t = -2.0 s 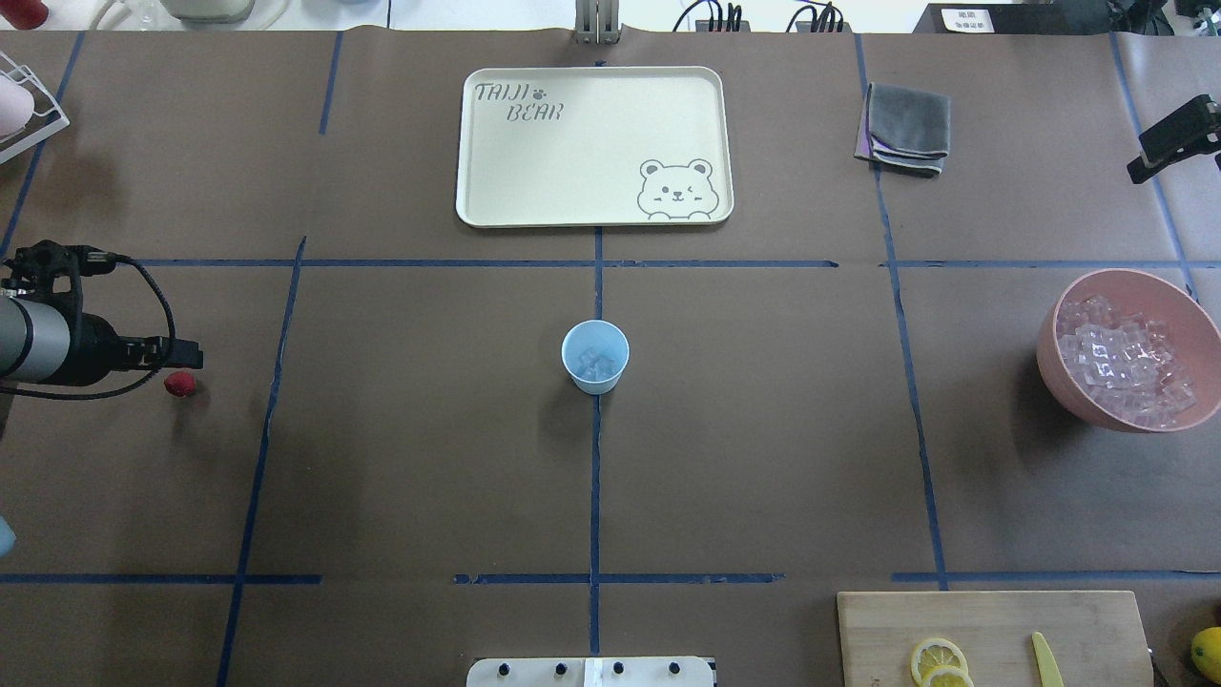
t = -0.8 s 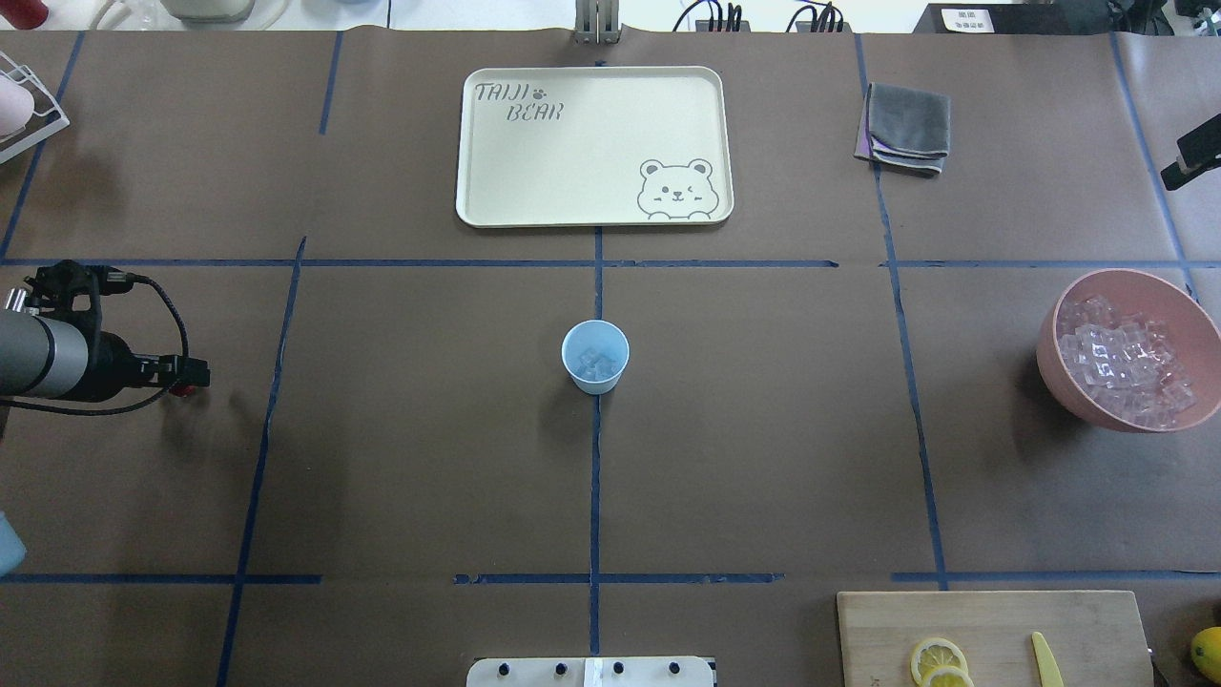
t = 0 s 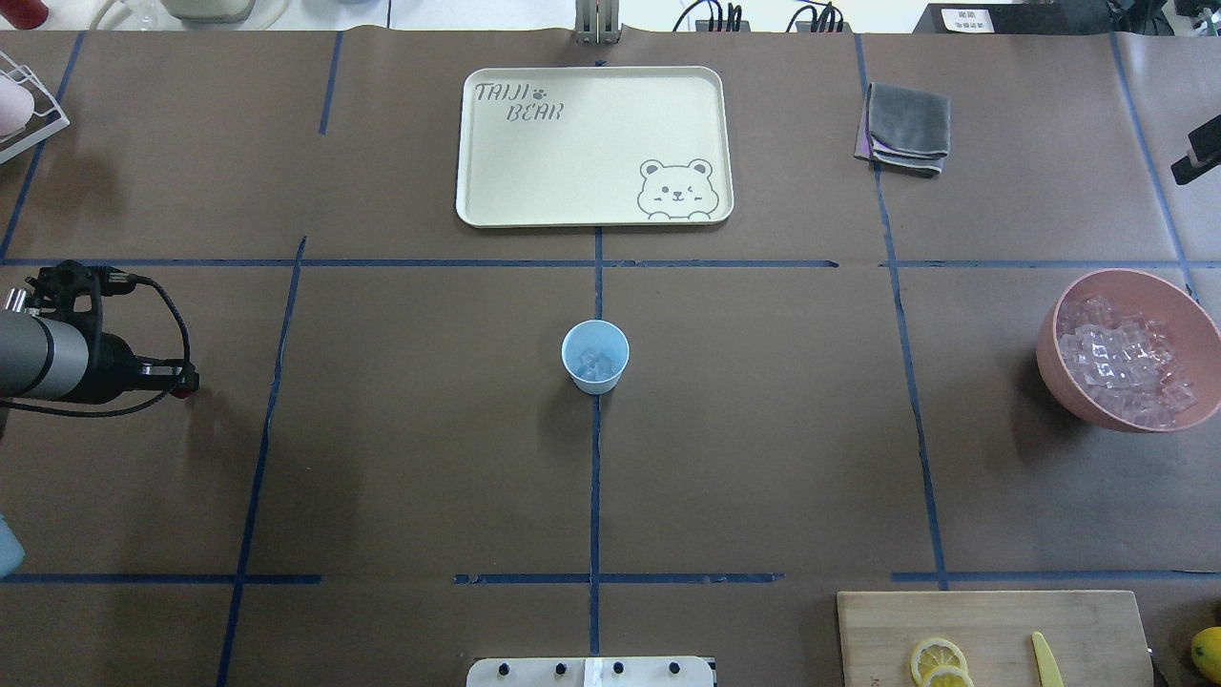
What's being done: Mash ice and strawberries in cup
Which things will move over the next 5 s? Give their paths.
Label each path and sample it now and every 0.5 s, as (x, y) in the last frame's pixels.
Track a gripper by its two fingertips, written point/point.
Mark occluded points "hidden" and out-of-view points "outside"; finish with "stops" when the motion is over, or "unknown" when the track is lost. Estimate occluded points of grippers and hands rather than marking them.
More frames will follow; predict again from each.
red strawberry: (181, 384) (237, 359) (363, 303) (492, 278) (546, 308) (590, 333) (593, 339) (584, 352) stops
robot's left gripper: (176, 380)/(199, 380) (208, 365)/(234, 364) (355, 290)/(385, 285) (500, 280)/(528, 273) (568, 315)/(595, 309) (579, 337)/(606, 331) (582, 338)/(611, 332) (559, 336)/(636, 321) (454, 301)/(533, 293) (175, 256)/(260, 258) outside/(4, 263)
robot's right gripper: (1180, 176)/outside outside outside outside outside outside outside outside outside stops

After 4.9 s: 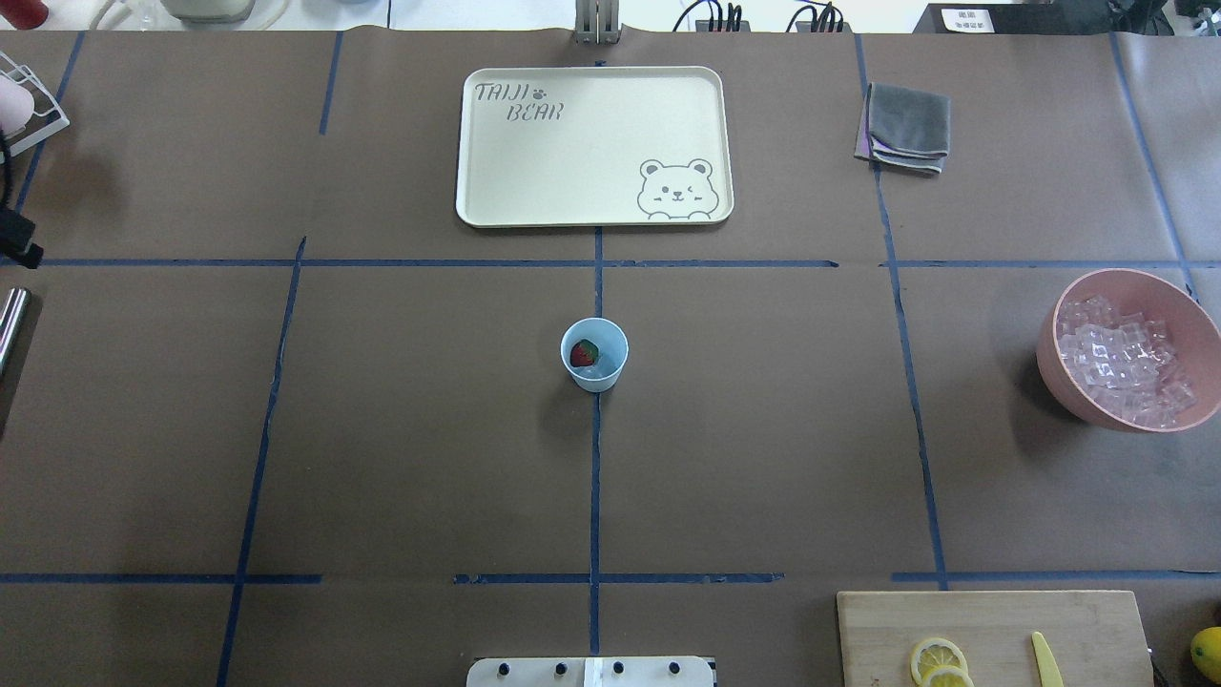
steel muddler with black tip: (2, 347) (2, 347) (2, 347) (2, 347) (2, 347) (2, 347) (2, 347) (2, 347) (2, 345) (7, 306) (10, 242)
robot's left gripper: outside/(26, 260) outside outside/(3, 300) outside/(39, 315) outside/(40, 317) outside/(42, 318) outside/(43, 322) outside/(43, 323) (11, 325)/(32, 325) (31, 293)/(51, 293) (14, 184)/(35, 189)

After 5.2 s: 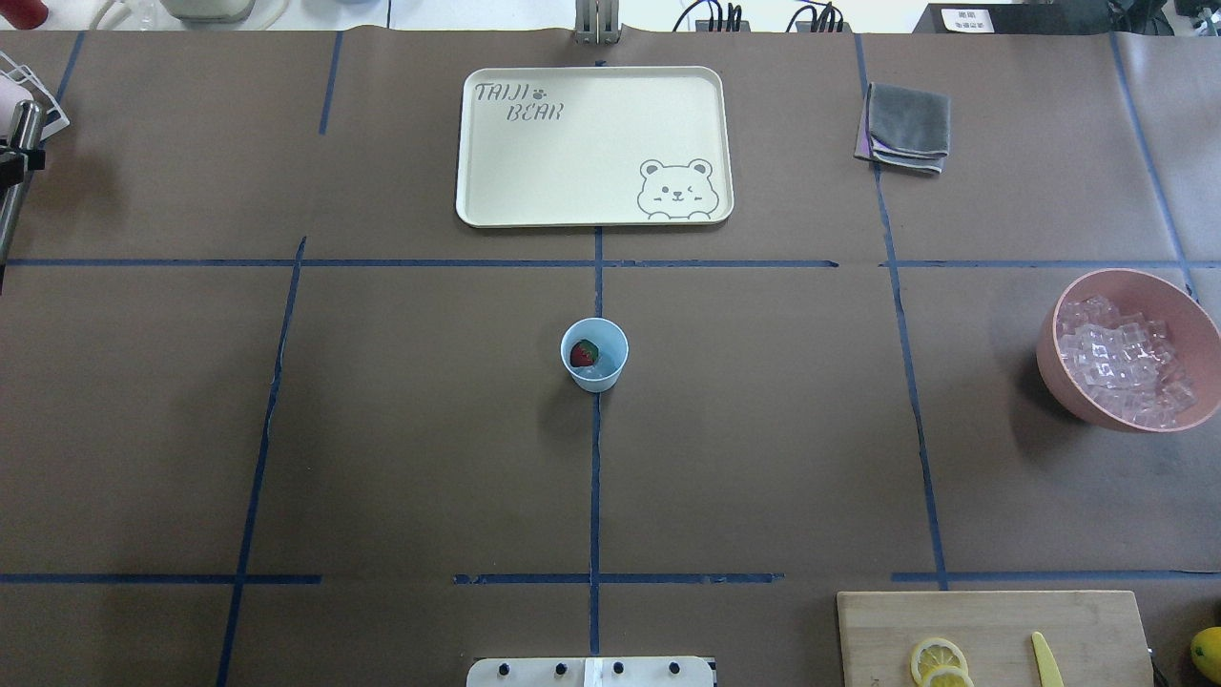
steel muddler with black tip: (10, 197) (147, 150) (302, 145) (388, 153) (448, 180) (508, 206) (531, 231) (560, 238) (572, 252) (582, 263) (586, 273)
robot's left gripper: (18, 140)/(41, 149) (169, 87)/(190, 98) (328, 76)/(345, 91) (406, 106)/(422, 123) (479, 136)/(495, 151) (500, 152)/(516, 165) (522, 180)/(540, 193) (551, 186)/(570, 198) (564, 204)/(585, 217) (580, 215)/(600, 228) (583, 225)/(603, 238)

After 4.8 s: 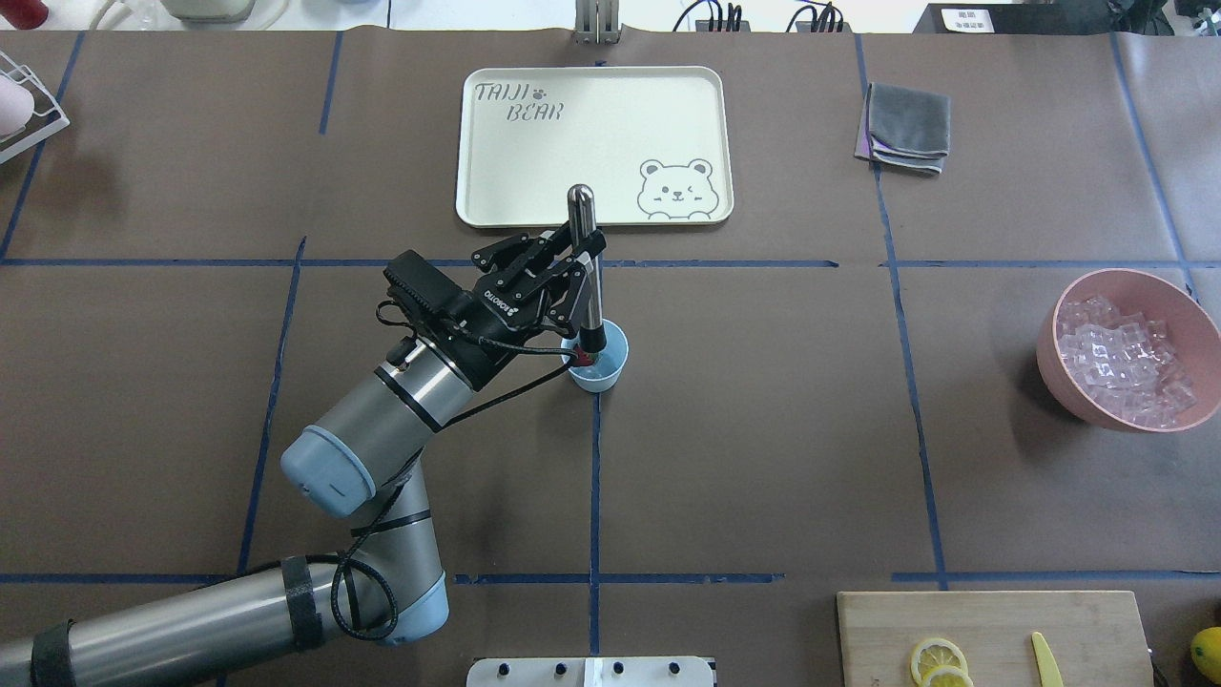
steel muddler with black tip: (586, 269) (587, 279) (588, 288) (589, 296) (589, 287) (583, 257) (553, 208) (523, 203) (453, 247) (322, 282) (177, 310)
robot's left gripper: (583, 222)/(603, 235) (583, 233)/(602, 246) (588, 250)/(607, 263) (589, 252)/(608, 265) (589, 246)/(608, 259) (582, 204)/(603, 217) (541, 138)/(563, 151) (512, 141)/(534, 149) (451, 192)/(473, 195) (308, 225)/(331, 222) (149, 266)/(176, 263)

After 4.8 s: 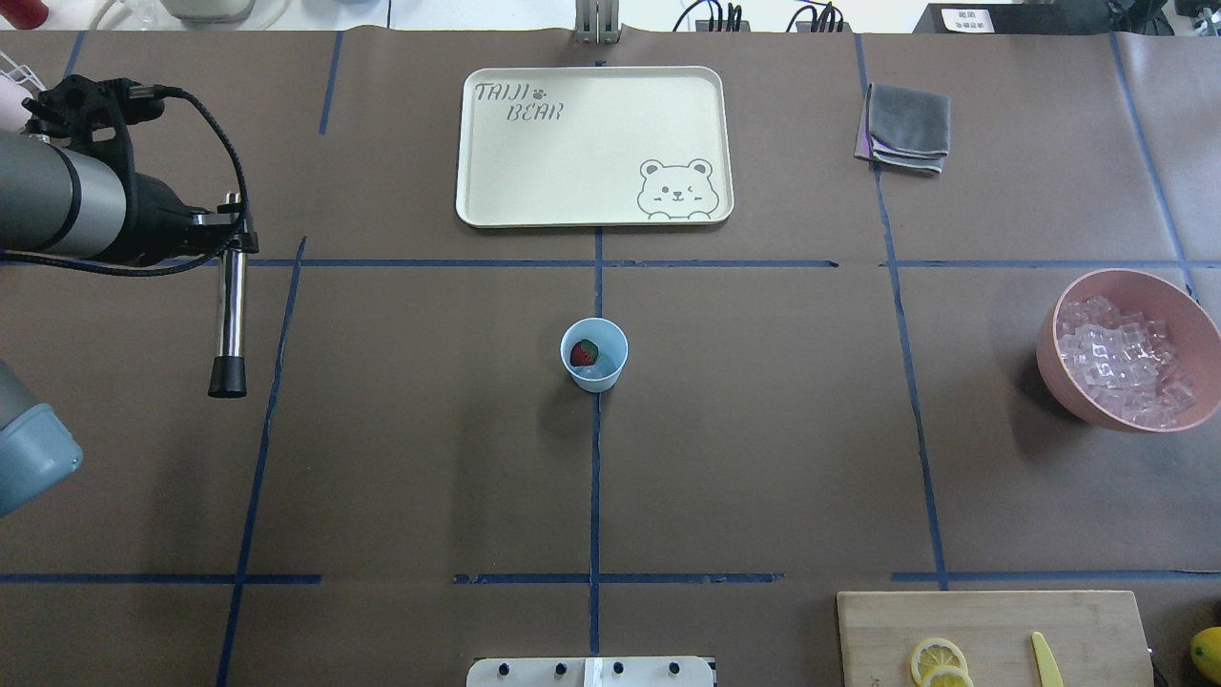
steel muddler with black tip: (231, 294) (97, 333) (25, 362) (6, 375) stops
robot's left gripper: (213, 248)/(238, 245) (72, 287)/(100, 288) (22, 323)/(50, 326) (11, 340)/(37, 343) outside/(24, 342) outside/(19, 338) outside/(33, 331) outside outside outside outside

